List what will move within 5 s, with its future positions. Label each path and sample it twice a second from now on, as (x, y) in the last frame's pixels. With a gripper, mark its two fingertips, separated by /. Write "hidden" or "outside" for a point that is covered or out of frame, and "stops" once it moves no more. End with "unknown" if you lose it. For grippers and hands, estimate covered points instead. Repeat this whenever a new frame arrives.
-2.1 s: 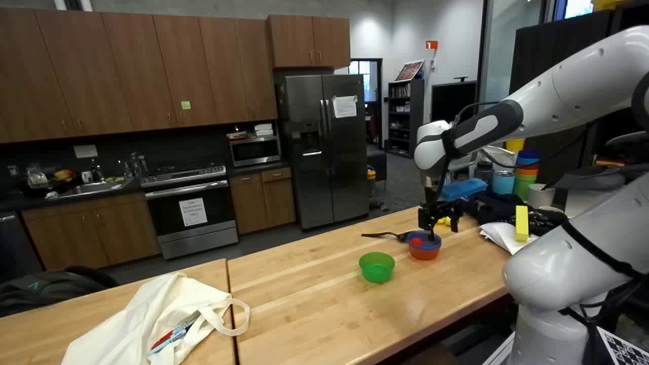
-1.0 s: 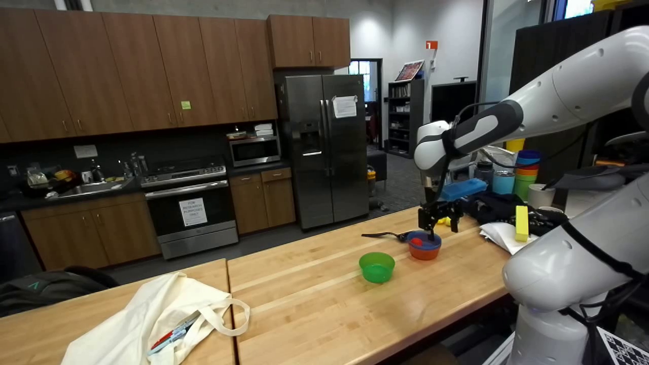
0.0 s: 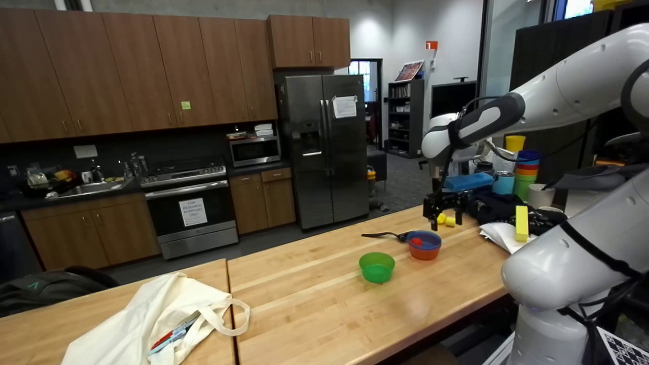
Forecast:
gripper: (458, 224)/(435, 230) (453, 206)/(431, 210) (445, 203)/(423, 206) (446, 203)/(424, 206) (445, 202)/(423, 206) (435, 204)/(414, 210) (432, 207)/(418, 211) (435, 204)/(415, 209) (436, 207)/(415, 213) (441, 220)/(420, 226) (436, 221)/(416, 227)

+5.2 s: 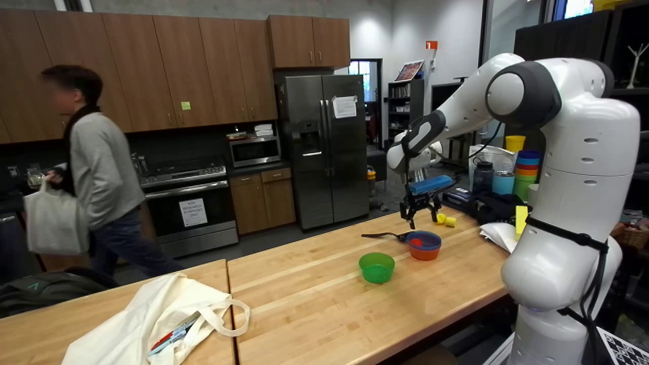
red toy strawberry: (417, 242) (417, 242) (417, 242) (417, 242) (417, 242) (420, 241) (426, 242) stops
gripper: (435, 222)/(414, 229) (438, 228)/(418, 234) (441, 227)/(420, 234) (442, 227)/(421, 233) (435, 228)/(414, 236) (438, 235)/(417, 243) (440, 237)/(419, 245) stops

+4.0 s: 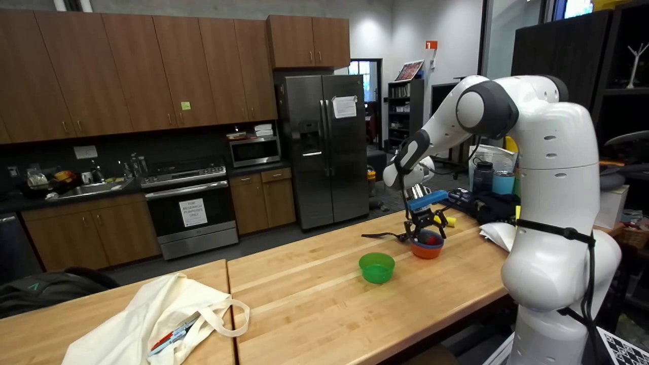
gripper: (444, 239)/(423, 247) (444, 238)/(422, 246) (444, 234)/(422, 242) (446, 236)/(424, 244) (447, 238)/(425, 246) (440, 237)/(419, 245) (438, 236)/(418, 245) (443, 223)/(426, 237) (436, 230)/(417, 239) (433, 235)/(414, 241) (433, 235)/(414, 241)

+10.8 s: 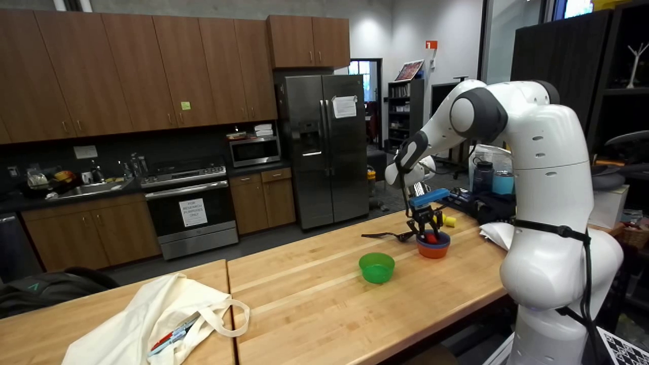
red toy strawberry: (431, 238) (431, 238) (427, 233) (419, 222) (411, 219) (404, 225) (402, 226) (400, 223) (403, 233) (407, 244) (415, 239)
gripper: (439, 240)/(429, 244) (439, 240)/(429, 244) (434, 234)/(424, 238) (428, 223)/(418, 226) (418, 220)/(409, 223) (412, 226)/(402, 230) (411, 230)/(401, 234) (407, 219)/(398, 224) (410, 234)/(402, 240) (413, 247)/(406, 255) (429, 241)/(421, 248)

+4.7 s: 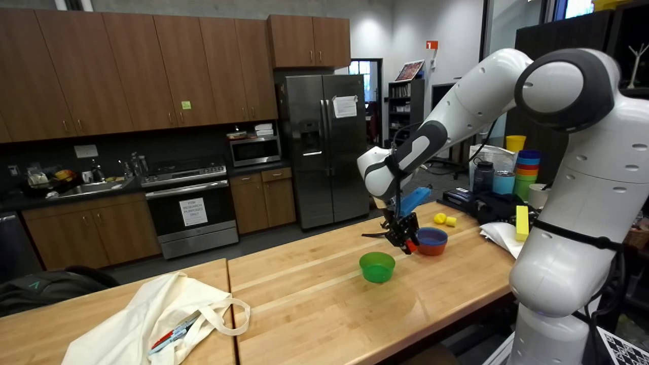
red toy strawberry: (410, 245) (420, 233) (401, 214) (391, 224) (396, 235) (401, 237) (400, 242) (391, 252) (399, 236) (405, 219) (390, 198)
gripper: (417, 245)/(410, 253) (428, 232)/(419, 238) (409, 214)/(399, 219) (399, 224)/(390, 230) (403, 235)/(395, 242) (408, 234)/(401, 242) (408, 239)/(402, 249) (397, 250)/(392, 262) (398, 251)/(394, 263) (413, 215)/(406, 223) (395, 196)/(387, 203)

